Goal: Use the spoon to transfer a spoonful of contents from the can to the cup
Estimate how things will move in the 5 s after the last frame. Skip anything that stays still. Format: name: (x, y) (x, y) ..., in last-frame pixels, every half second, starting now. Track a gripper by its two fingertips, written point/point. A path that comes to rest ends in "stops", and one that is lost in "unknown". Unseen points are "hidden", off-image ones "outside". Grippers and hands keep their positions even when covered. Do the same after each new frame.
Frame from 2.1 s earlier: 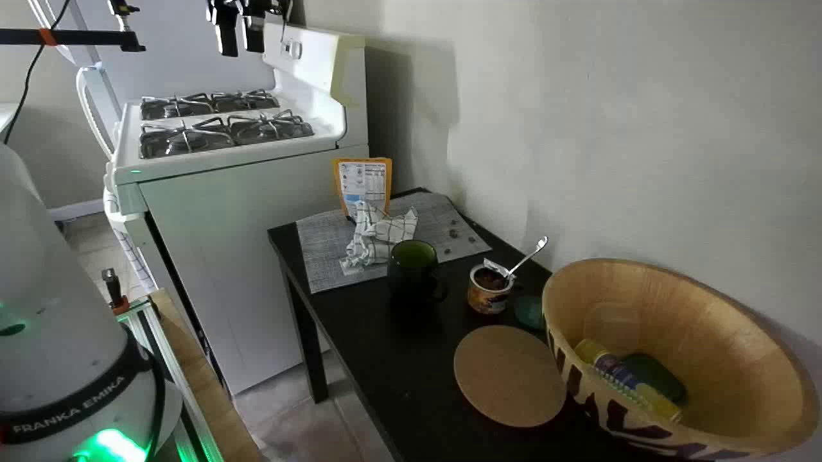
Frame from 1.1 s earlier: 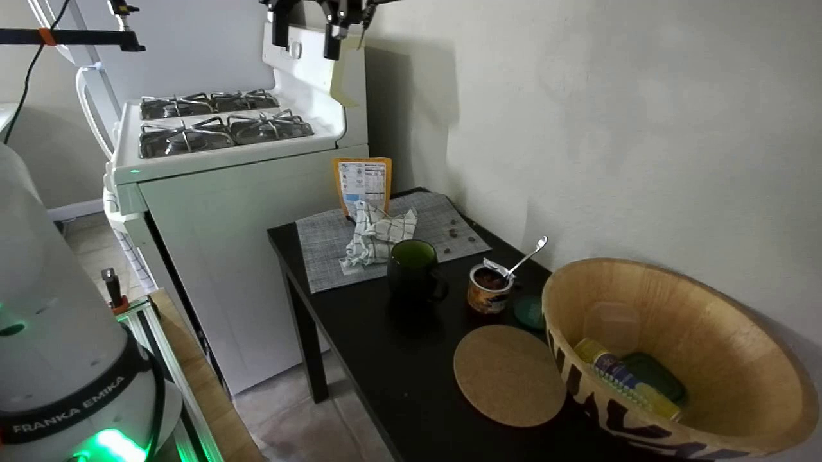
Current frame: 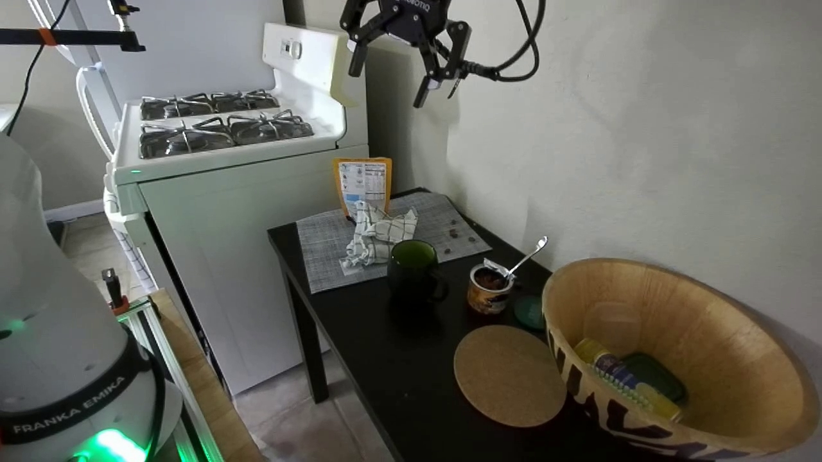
gripper: (417, 108)/(358, 80) (432, 136)/(370, 105) (515, 126)/(455, 117) (551, 150)/(497, 142) (563, 160)/(509, 154) (576, 227)/(524, 215) (564, 239)/(519, 226) (563, 248)/(523, 236) (555, 251)/(519, 240) (548, 255)/(520, 246) (541, 250)/(522, 245)

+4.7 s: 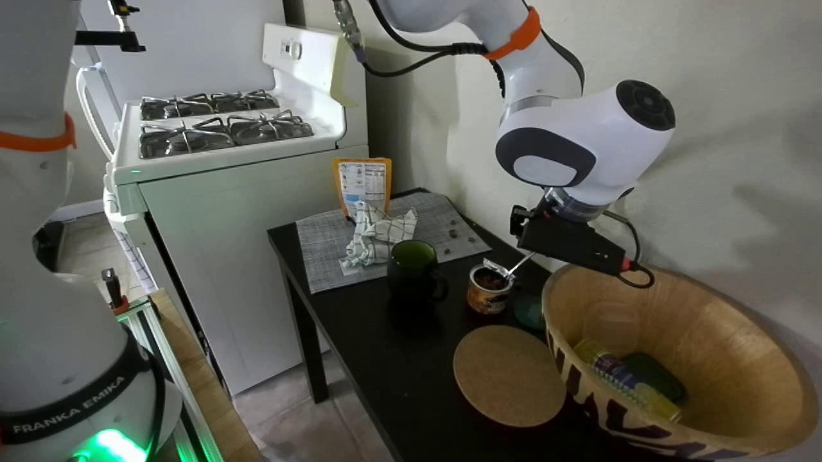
metal spoon: (519, 264) (517, 263) (515, 262) (515, 259) (505, 256) (490, 246) stops
small orange can: (489, 289) (495, 294) (500, 298) (501, 297) (494, 292) (479, 282) stops
gripper: (546, 253)/(520, 245) (533, 247)/(527, 245) (526, 242)/(523, 241) (529, 227)/(525, 226) (523, 234)/(519, 233) (501, 220)/(498, 219) (509, 212)/(506, 211) (510, 225)/(506, 224) (504, 226)/(501, 225) (502, 216)/(499, 214) (508, 223)/(505, 222)

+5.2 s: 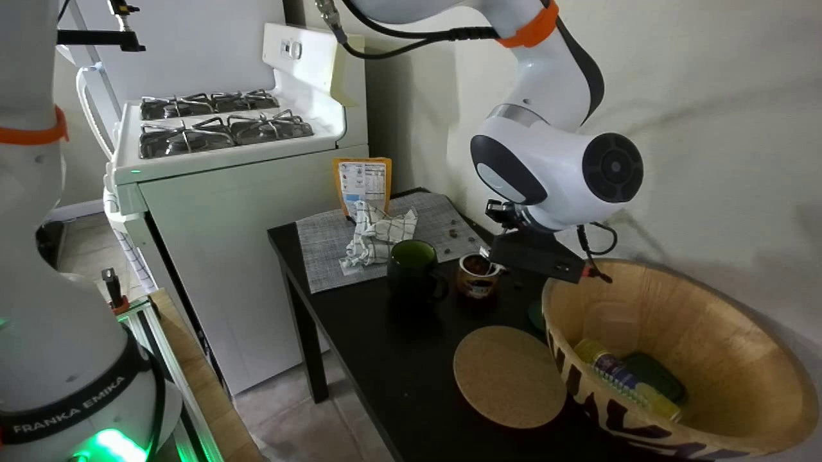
metal spoon: (493, 246) (478, 240) (477, 232) (480, 236) (485, 242) (489, 241) (491, 241) (491, 241) hidden hidden hidden
gripper: (507, 226)/(504, 225) (491, 220)/(488, 219) (492, 213)/(489, 211) (497, 214)/(494, 212) (508, 222)/(506, 220) (514, 220)/(511, 219) (514, 213)/(512, 211) (524, 205)/(521, 203) (537, 198)/(534, 196) (524, 215)/(521, 212) (500, 225)/(497, 221)

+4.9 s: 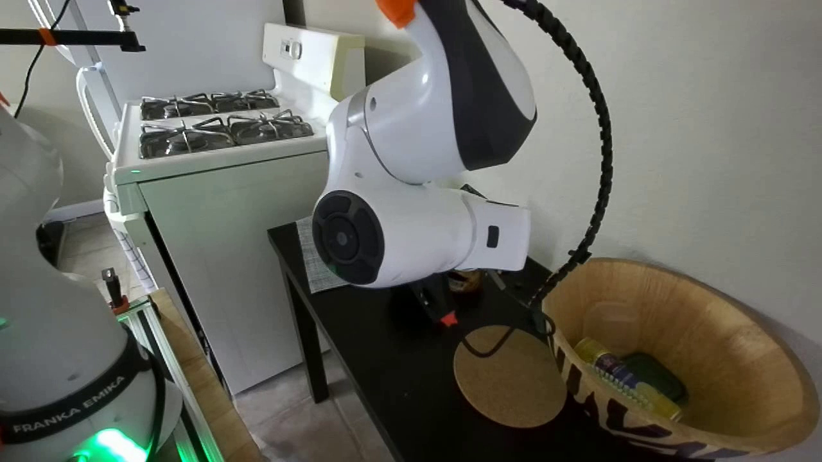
gripper: (505, 225)/(503, 221) (505, 227)/(502, 224) (506, 237)/(504, 234) (505, 244)/(503, 241) (507, 247)/(505, 244) (510, 249)/(508, 246) (504, 253)/(503, 250) (503, 250)/(502, 247) (506, 247)/(504, 244) stops

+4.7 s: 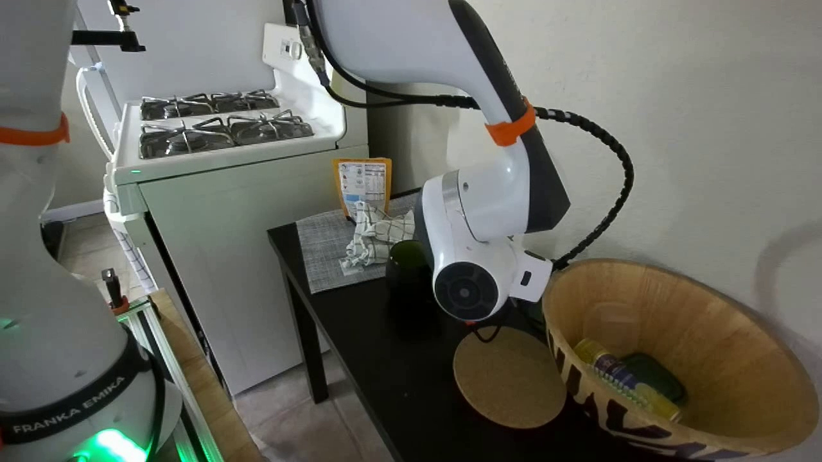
gripper: (501, 242)/(500, 239) (502, 239)/(500, 236) (503, 235)/(501, 232) (506, 231)/(504, 228) (506, 223)/(504, 220) (493, 218)/(491, 215) (470, 219)/(468, 217) (461, 215)/(458, 213) (445, 206)/(441, 205) (438, 212)/(435, 211) (441, 224)/(429, 219)

